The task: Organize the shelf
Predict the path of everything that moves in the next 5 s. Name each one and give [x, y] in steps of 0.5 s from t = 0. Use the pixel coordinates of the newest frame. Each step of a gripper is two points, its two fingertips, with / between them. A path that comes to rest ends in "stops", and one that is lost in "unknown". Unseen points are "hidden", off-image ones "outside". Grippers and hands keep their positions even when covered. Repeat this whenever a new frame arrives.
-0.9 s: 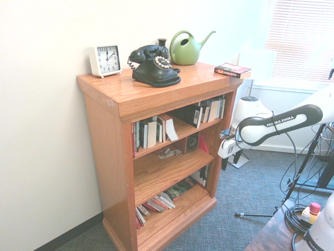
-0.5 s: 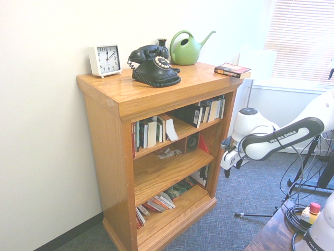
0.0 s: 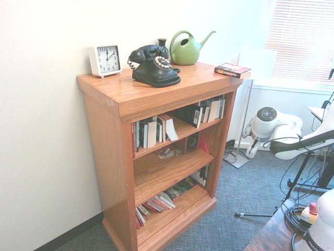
robot gripper: [244, 138]/[248, 151] [273, 106]/[271, 121] [265, 91]/[263, 108] [257, 77]/[254, 94] [251, 68]/[248, 85] [244, 62]/[242, 80] [238, 62]/[236, 80] [237, 65]/[236, 79] [237, 68]/[236, 77] [240, 68]/[237, 75] [249, 74]/[245, 81]

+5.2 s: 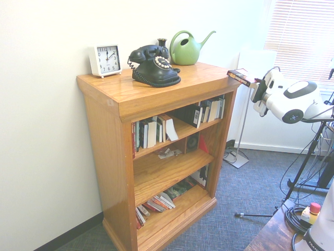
red and black paperback book: [243, 78] [247, 85] [246, 90] [237, 101] [219, 122] [204, 126] [194, 126] [186, 124] [177, 121] [170, 120] [169, 120]
robot gripper: [254, 79]/[250, 85] [259, 86]/[255, 92] [257, 92]/[253, 98] [248, 103]/[244, 109] [231, 124]/[226, 129] [214, 128]/[209, 132] [204, 128]/[199, 132] [196, 127]/[191, 131] [187, 124]/[182, 127] [179, 122]/[175, 125] [178, 122]/[173, 125]

